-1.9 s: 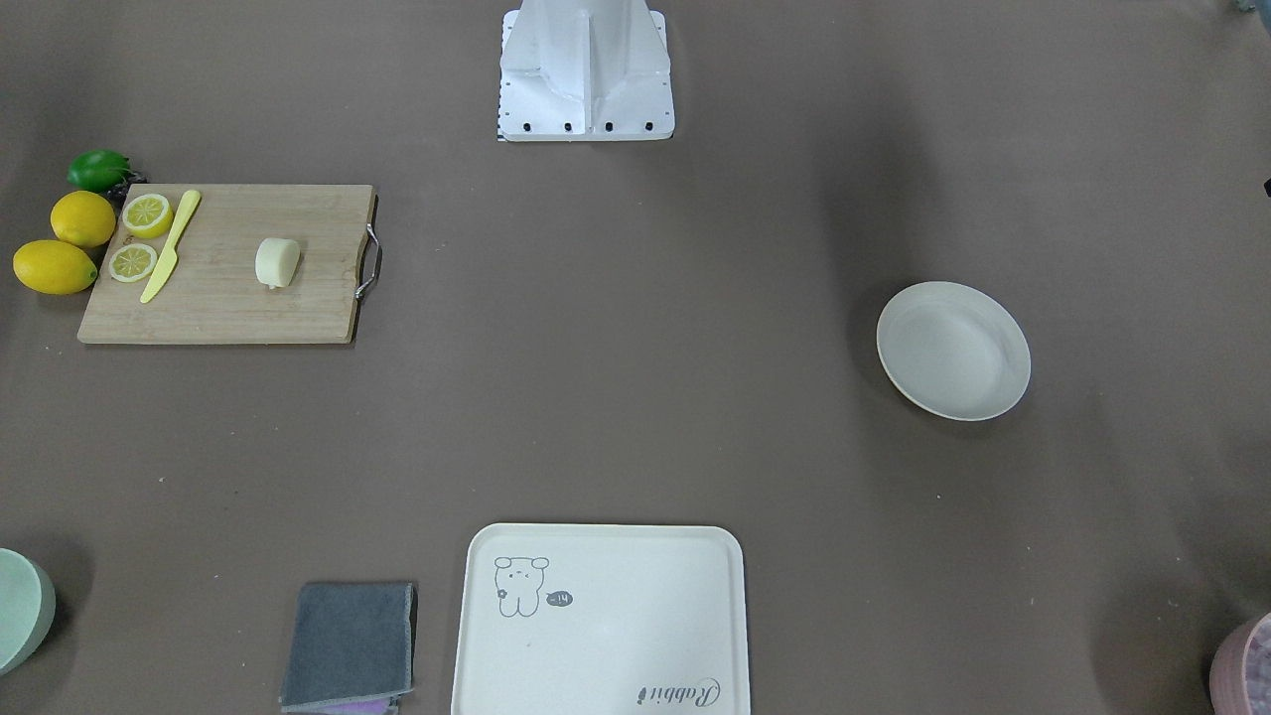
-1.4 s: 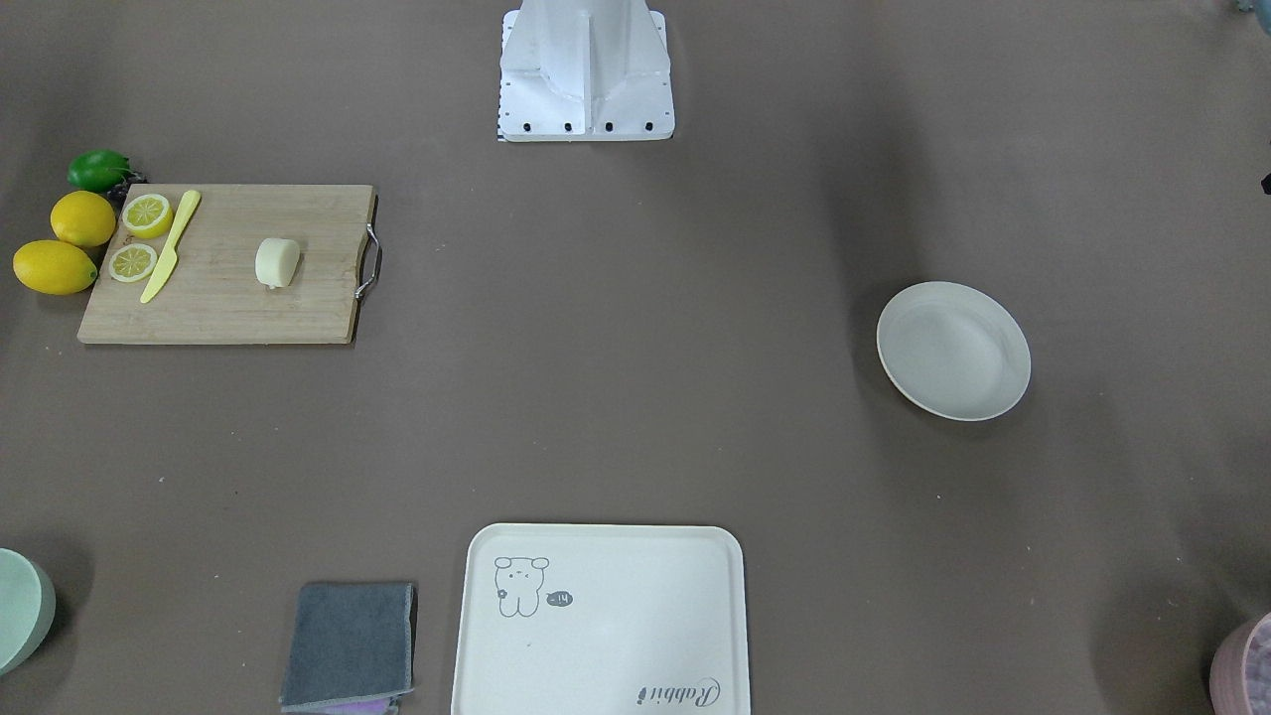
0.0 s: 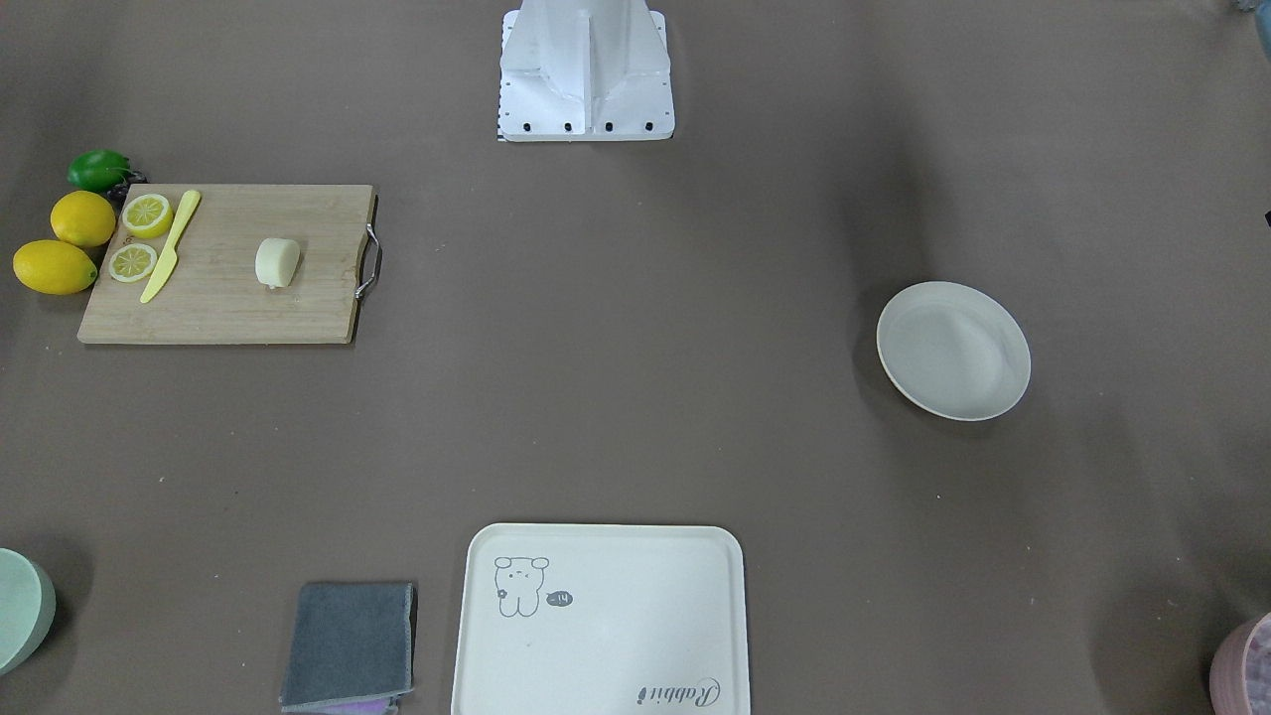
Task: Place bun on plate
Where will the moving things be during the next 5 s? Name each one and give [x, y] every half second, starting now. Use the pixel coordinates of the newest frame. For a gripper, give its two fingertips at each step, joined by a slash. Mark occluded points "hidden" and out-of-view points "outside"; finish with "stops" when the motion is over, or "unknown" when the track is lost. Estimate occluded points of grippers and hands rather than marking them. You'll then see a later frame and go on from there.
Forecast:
round white plate: [953, 352] [953, 352] [953, 352] [953, 352] [953, 352] [953, 352] [953, 352] [953, 352] [940, 346] [860, 342] [734, 342]
robot's left gripper: outside outside outside/[1258, 221] outside/[1239, 223] outside/[1217, 220] [1185, 264]/[1122, 250] [1075, 316]/[1022, 306] [1038, 343]/[993, 334] [1012, 345]/[998, 343] [969, 350]/[965, 349] [807, 334]/[804, 334]
robot's right gripper: outside outside outside outside outside [7, 259]/outside [53, 259]/outside [78, 254]/[9, 285] [118, 245]/[51, 275] [144, 249]/[78, 278] [218, 262]/[152, 286]

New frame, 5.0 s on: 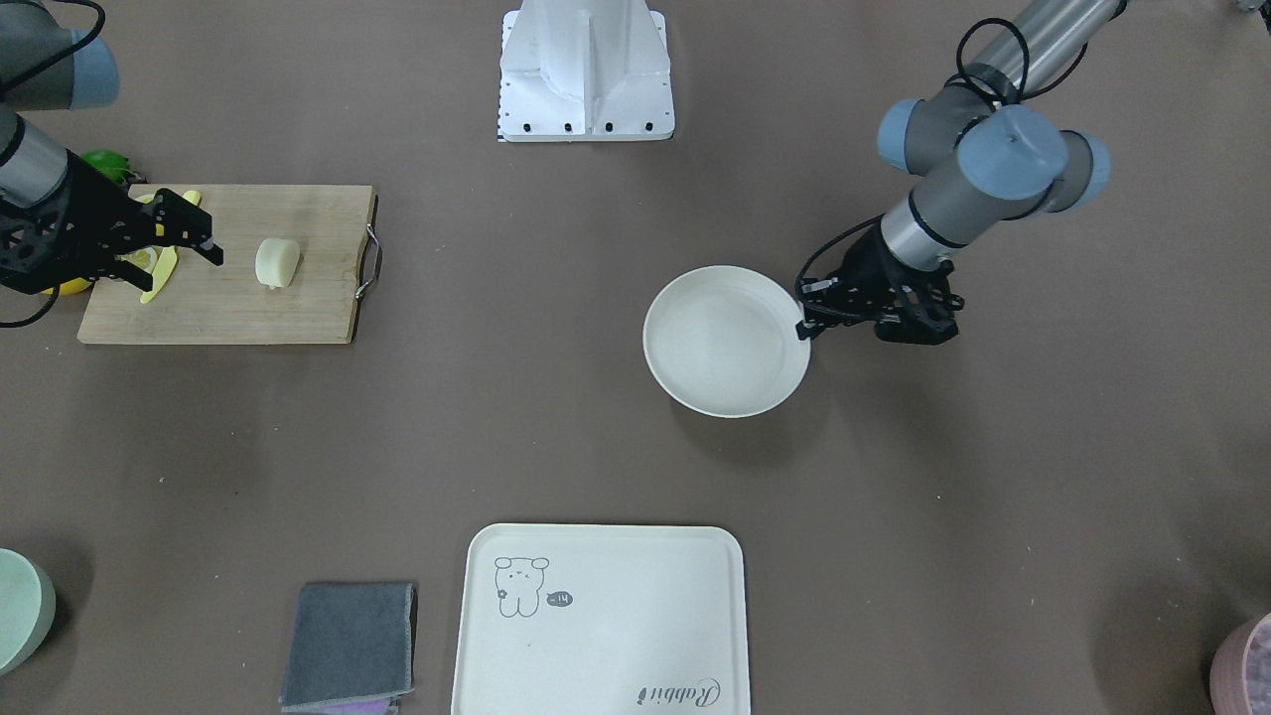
round white plate: [727, 342] [635, 320] [601, 317] [600, 325] stops
small white bun: [278, 262] [278, 262] [278, 262] [278, 262] [365, 272] [482, 285] [598, 298] [603, 317] stops
robot's left gripper: [798, 332]/[795, 332] [689, 308]/[687, 308] [677, 305]/[674, 305] [680, 311]/[671, 310] [718, 311]/[663, 308] [864, 328]/[801, 325] [928, 328]/[863, 324] [926, 331]/[861, 328] [921, 334]/[856, 331] [963, 335]/[897, 330] [1182, 300]/[1114, 284]
robot's right gripper: [223, 263]/[157, 286] [302, 266]/[238, 281] [317, 263]/[259, 271] [301, 269]/[265, 273] [318, 273]/[309, 275] [501, 274]/[487, 276] [613, 309]/[595, 311] [623, 328]/[598, 332] [623, 320]/[568, 327] [590, 298]/[517, 307] [368, 318]/[288, 333]

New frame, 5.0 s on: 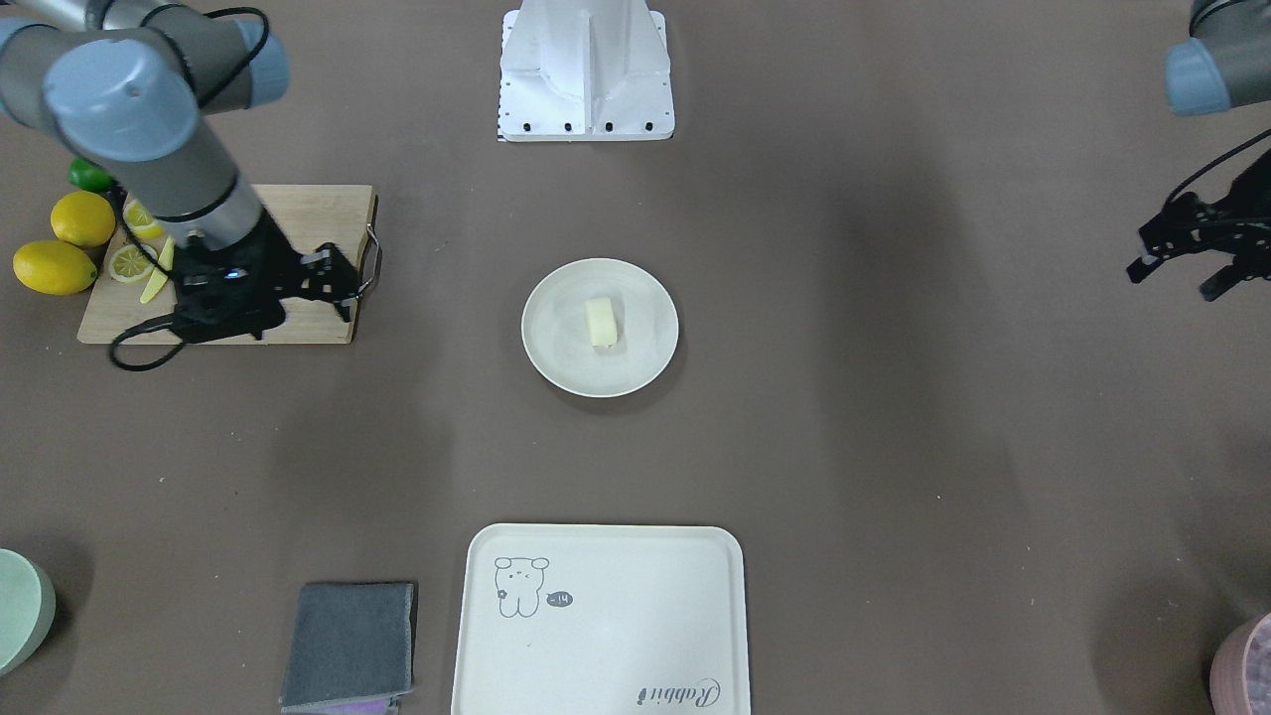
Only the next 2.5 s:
robot's left gripper: [1193, 297]/[1125, 281] outside/[1223, 218] outside/[1244, 188] outside/[1226, 180] outside/[1229, 183] outside/[1243, 191]
robot's right gripper: [351, 319]/[270, 335] [49, 326]/outside outside outside outside outside

